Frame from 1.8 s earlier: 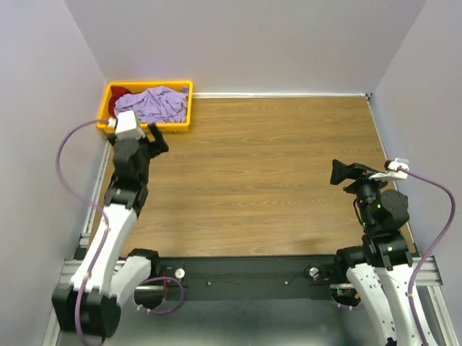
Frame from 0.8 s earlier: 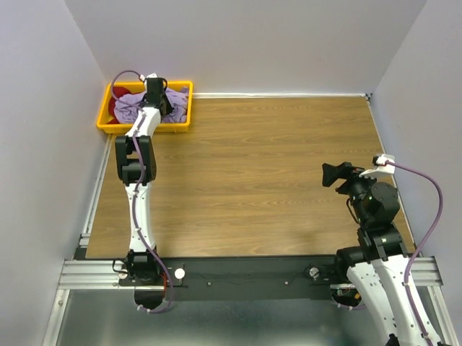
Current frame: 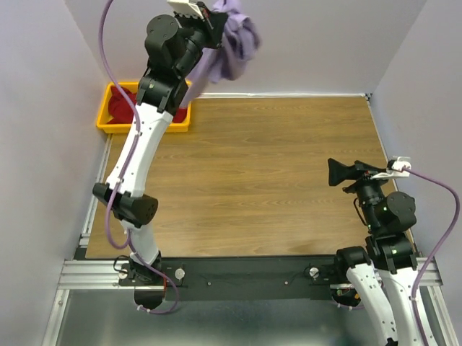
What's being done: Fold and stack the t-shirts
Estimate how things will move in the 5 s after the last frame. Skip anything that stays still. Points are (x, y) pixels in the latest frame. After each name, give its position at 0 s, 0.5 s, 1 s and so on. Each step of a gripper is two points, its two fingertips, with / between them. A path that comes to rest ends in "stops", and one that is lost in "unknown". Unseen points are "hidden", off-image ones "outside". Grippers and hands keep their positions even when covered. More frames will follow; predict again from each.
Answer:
lavender t-shirt: (227, 49) (288, 133) (289, 195) (289, 195) (289, 195) (289, 195) (289, 194) (284, 182) (280, 176) (278, 176) (273, 178)
robot's left gripper: (220, 12)/(220, 12) (197, 93)/(220, 96) (166, 147)/(189, 146) (161, 153)/(183, 150) stops
robot's right gripper: (330, 157)/(355, 159) (330, 160)/(355, 161) (295, 176)/(314, 176) (286, 196)/(300, 196) (291, 191)/(305, 193) (294, 193)/(302, 194) (298, 182)/(298, 182) (283, 88)/(283, 88) (272, 116)/(282, 114) (258, 199)/(264, 198) (207, 189)/(213, 187)

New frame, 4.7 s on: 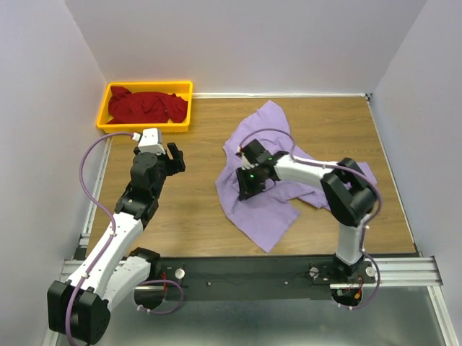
lavender t-shirt: (277, 177) (270, 178) (267, 179) (267, 179) (267, 179) (267, 179) (271, 177) (274, 175) (275, 174) (275, 173) (264, 185)
robot's left gripper: (160, 154)/(182, 151) (162, 155)/(183, 152) (190, 163)/(207, 164) (196, 182)/(212, 184) (195, 184)/(211, 186) (195, 184)/(211, 186) (195, 186)/(211, 187) (197, 185)/(212, 187) (196, 181)/(212, 183) (189, 162)/(206, 163) (186, 161)/(203, 161)
robot's right gripper: (240, 199)/(245, 198) (211, 186)/(219, 183) (297, 169)/(308, 171) (326, 169)/(336, 174) (349, 182)/(355, 191) (350, 186)/(350, 187) (361, 151)/(361, 151) (358, 124)/(360, 127) (288, 114)/(294, 116) (250, 127)/(256, 129) (209, 163)/(215, 164)

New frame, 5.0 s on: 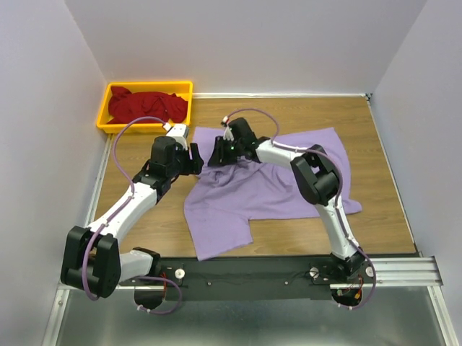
lavender t-shirt: (264, 185) (264, 188) (264, 190) (265, 188) (269, 182) (269, 181) (268, 179) (267, 176) (267, 172) stops
robot's left gripper: (186, 161)/(203, 161) (191, 166)/(207, 166) (198, 156)/(213, 155) (203, 150)/(215, 150) (215, 131)/(225, 131) (208, 116)/(222, 116) (166, 124)/(187, 122) (167, 148)/(186, 147) (175, 153)/(194, 152) (170, 153)/(189, 151) (167, 153)/(186, 150)
robot's right gripper: (209, 164)/(215, 164) (269, 136)/(277, 139) (304, 136)/(311, 140) (312, 136)/(319, 141) (329, 133)/(335, 139) (285, 125)/(293, 129) (220, 156)/(227, 157) (215, 138)/(221, 139) (225, 123)/(234, 125) (211, 173)/(220, 171) (219, 223)/(228, 216)

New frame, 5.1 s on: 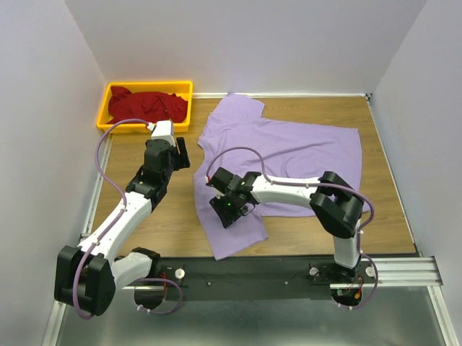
robot's left gripper: (167, 153)/(187, 151) (169, 155)/(188, 153) (204, 169)/(221, 172) (208, 194)/(224, 198) (206, 196)/(221, 197) (194, 190)/(208, 188) (194, 188)/(210, 188) (258, 184)/(271, 191) (279, 205)/(284, 209) (281, 215)/(283, 218) (282, 221)/(284, 223)
robot's right gripper: (225, 227)/(234, 220) (233, 213)/(243, 206) (291, 186)/(305, 187) (337, 179)/(348, 190) (357, 189)/(364, 202) (366, 201)/(369, 216) (358, 178)/(367, 193) (306, 143)/(314, 148) (293, 132)/(301, 137) (290, 130)/(297, 134) (288, 120)/(295, 124)

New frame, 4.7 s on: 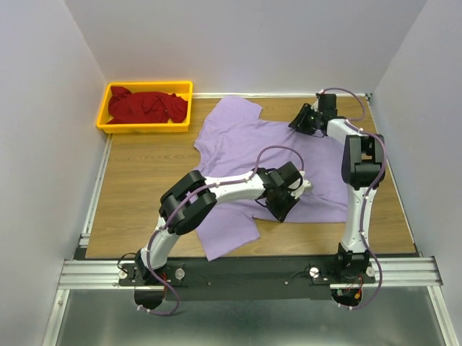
robot's left gripper: (281, 219)/(283, 222) (282, 221)/(284, 224) (288, 215)/(291, 219) (325, 200)/(327, 203) (317, 214)/(319, 217) (315, 221)/(317, 224) (315, 224)/(317, 227) (302, 205)/(308, 211) (228, 194)/(236, 196) (211, 204)/(219, 205) (210, 210)/(217, 211)
robot's right gripper: (288, 125)/(296, 129) (287, 118)/(294, 122) (319, 119)/(327, 124) (334, 125)/(342, 132) (333, 125)/(340, 132) (332, 124)/(339, 130) (331, 118)/(339, 124) (328, 117)/(335, 122) (279, 114)/(286, 117) (269, 120)/(275, 123) (269, 118)/(275, 121)

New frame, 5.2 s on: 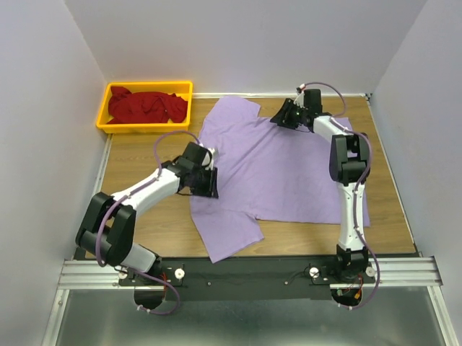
robot's left gripper: (211, 195)/(218, 196) (215, 121)/(222, 121) (212, 116)/(217, 116) (211, 124)/(214, 124) (210, 125)/(212, 124) (206, 118)/(217, 115) (215, 135)/(220, 134) (207, 158)/(209, 158) (203, 162)/(204, 162) (190, 163)/(200, 162) (196, 187)/(200, 187)
robot's right gripper: (270, 119)/(278, 123) (301, 124)/(309, 129) (302, 131)/(310, 136) (304, 133)/(312, 138) (316, 133)/(324, 139) (316, 130)/(324, 136) (288, 153)/(299, 156) (290, 172)/(300, 175) (291, 175)/(302, 178) (296, 172)/(307, 175) (297, 169)/(308, 172)

